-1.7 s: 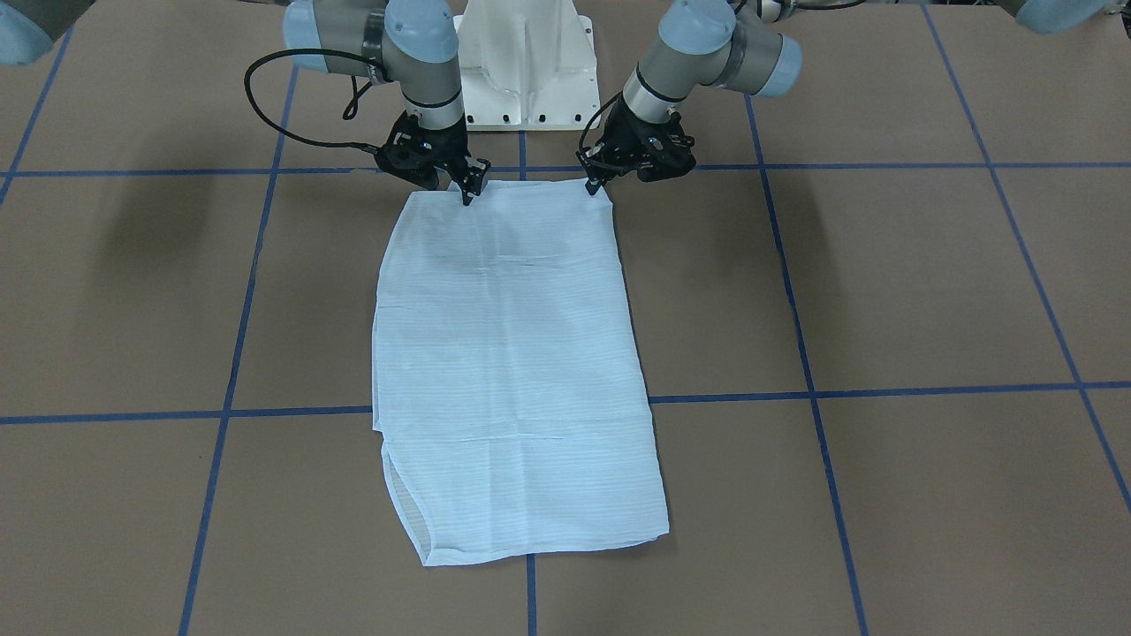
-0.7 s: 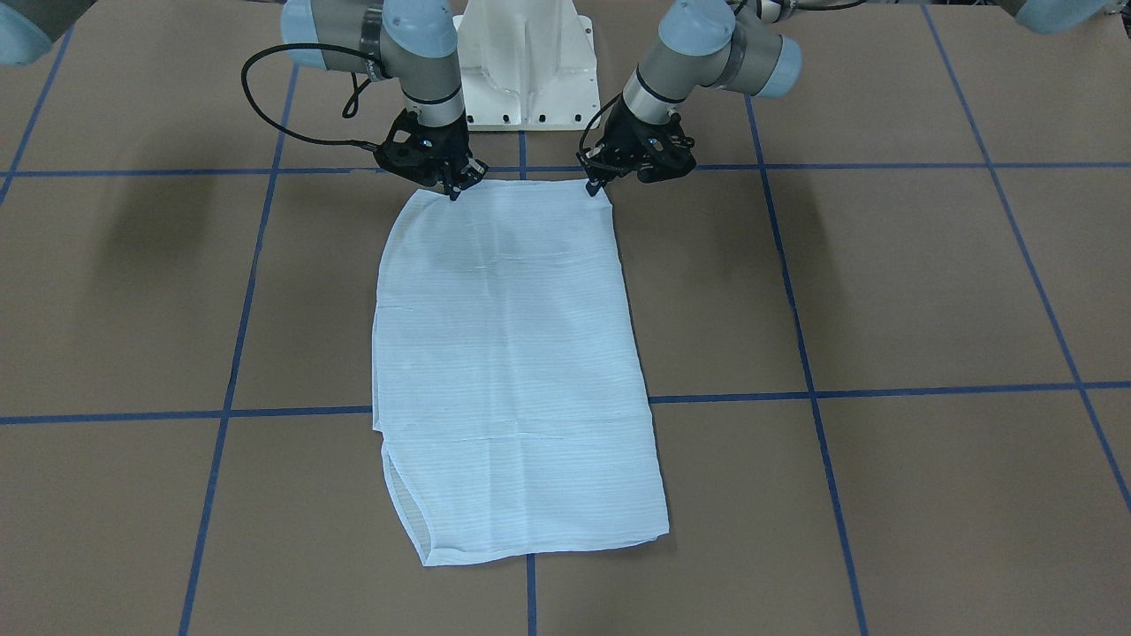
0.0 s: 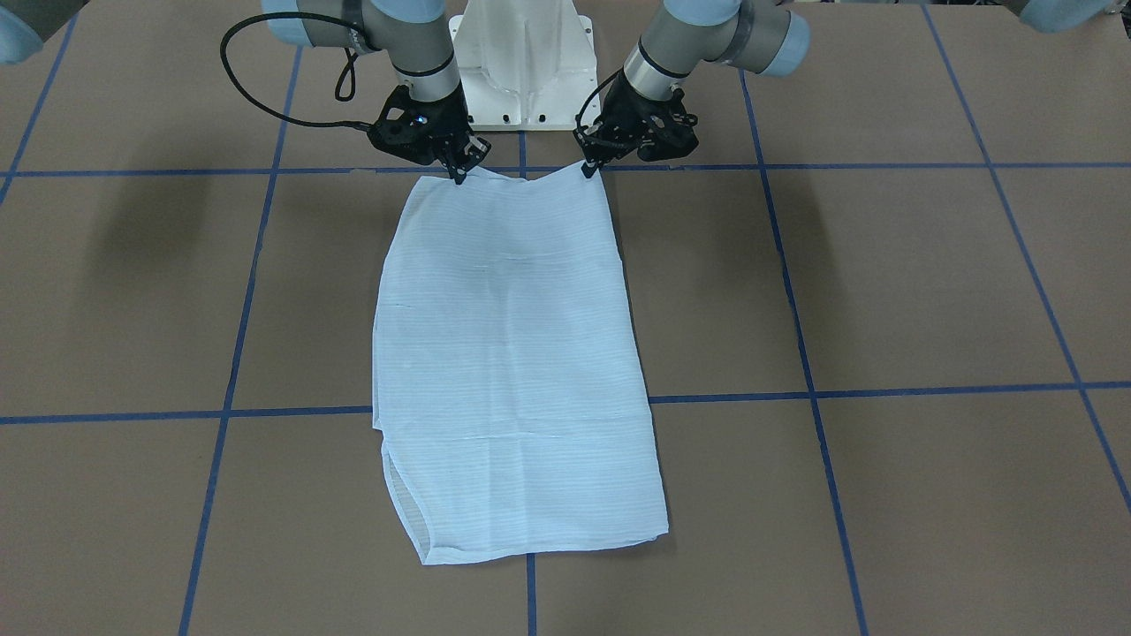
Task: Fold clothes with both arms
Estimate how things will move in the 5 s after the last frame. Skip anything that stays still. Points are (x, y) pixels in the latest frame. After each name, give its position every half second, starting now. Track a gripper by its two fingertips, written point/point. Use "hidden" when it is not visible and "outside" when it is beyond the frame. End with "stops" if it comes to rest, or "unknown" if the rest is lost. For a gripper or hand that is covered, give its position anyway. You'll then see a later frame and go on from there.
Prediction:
light blue garment: (511, 369) (515, 315) (518, 260) (521, 221) (521, 227) (522, 251) (524, 274) (526, 286) (528, 297) stops
robot's left gripper: (586, 177)/(585, 177) (588, 132)/(587, 132) (587, 63)/(586, 63) (587, 28)/(586, 28) (588, 45)/(587, 45) (605, 108)/(604, 108) (623, 175)/(622, 176) (629, 226)/(628, 226) (630, 291)/(629, 291) (645, 328)/(645, 328) (645, 333)/(644, 333)
robot's right gripper: (459, 181)/(458, 181) (461, 135)/(460, 135) (468, 78)/(468, 78) (466, 58)/(465, 58) (461, 87)/(461, 87) (460, 132)/(460, 132) (463, 198)/(463, 198) (487, 254)/(486, 253) (493, 303)/(492, 303) (486, 323)/(485, 323) (497, 327)/(489, 325)

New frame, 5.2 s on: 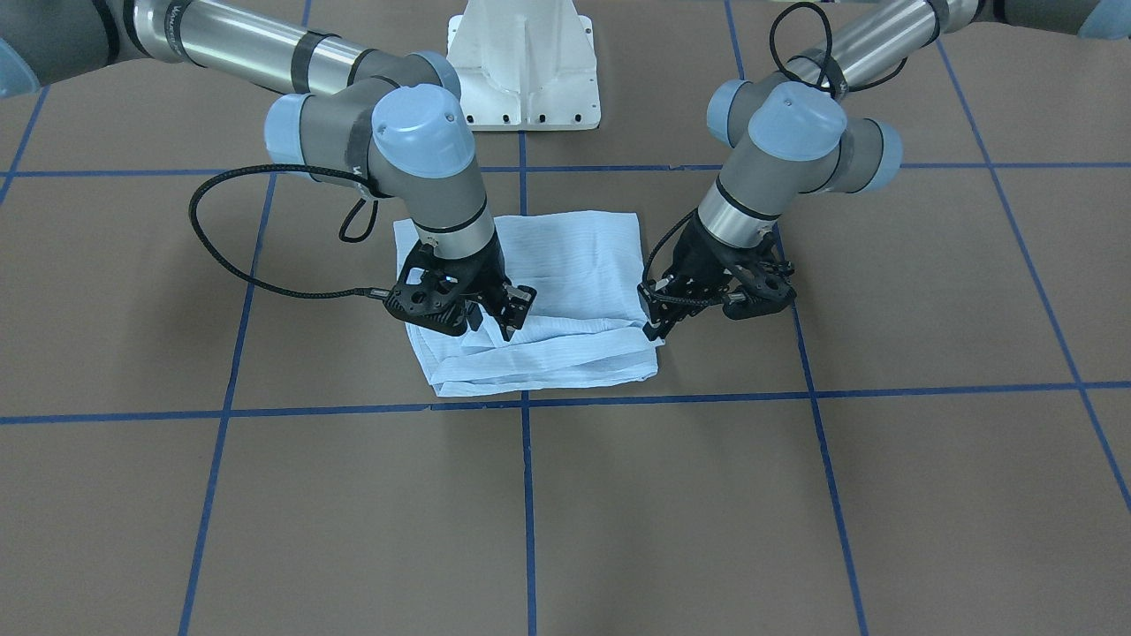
robot's left gripper: (653, 337)/(649, 338) (712, 349)/(670, 361) (769, 352)/(719, 365) (789, 352)/(740, 366) (793, 350)/(743, 365) stops
robot's right gripper: (506, 334)/(481, 327) (548, 304)/(487, 293) (575, 289)/(515, 290) (582, 328)/(522, 331) (571, 393)/(507, 399) (574, 418)/(505, 428) (577, 378)/(511, 390) (571, 352)/(509, 362) (564, 355)/(502, 363) (556, 367)/(493, 374) (544, 399)/(480, 407)

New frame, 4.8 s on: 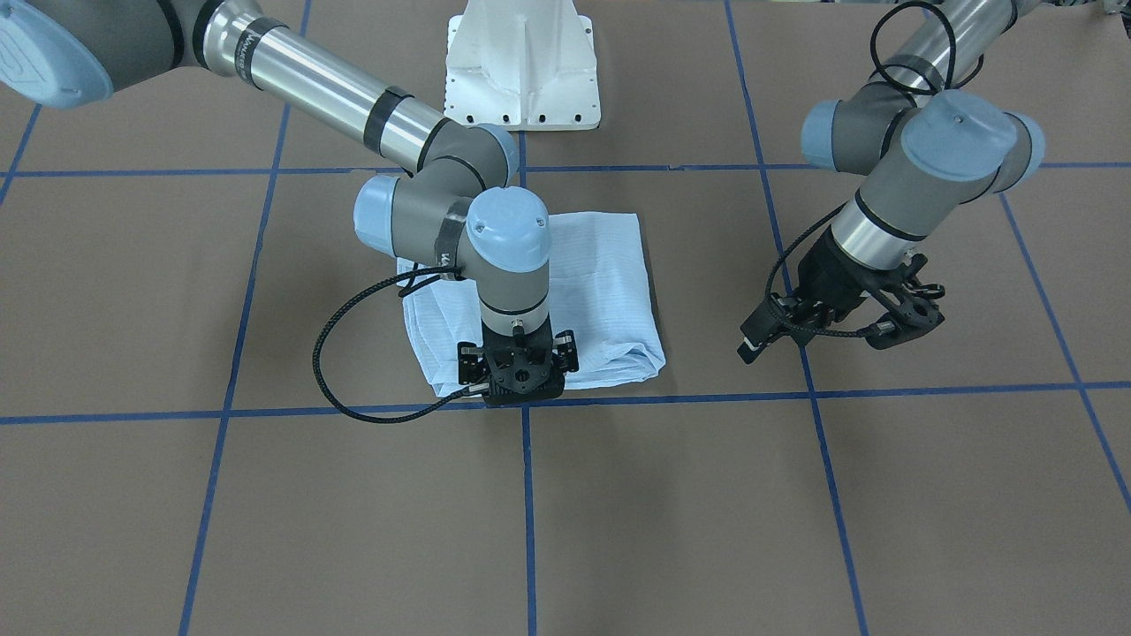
robot's left gripper: (794, 345)/(744, 359) (806, 350)/(755, 363) (920, 375)/(860, 381) (1114, 361)/(1035, 355) outside/(1129, 284) outside outside outside outside stops
robot's right gripper: (549, 386)/(486, 394) (518, 433)/(448, 441) (314, 456)/(228, 468) (22, 432)/outside outside outside outside outside outside stops

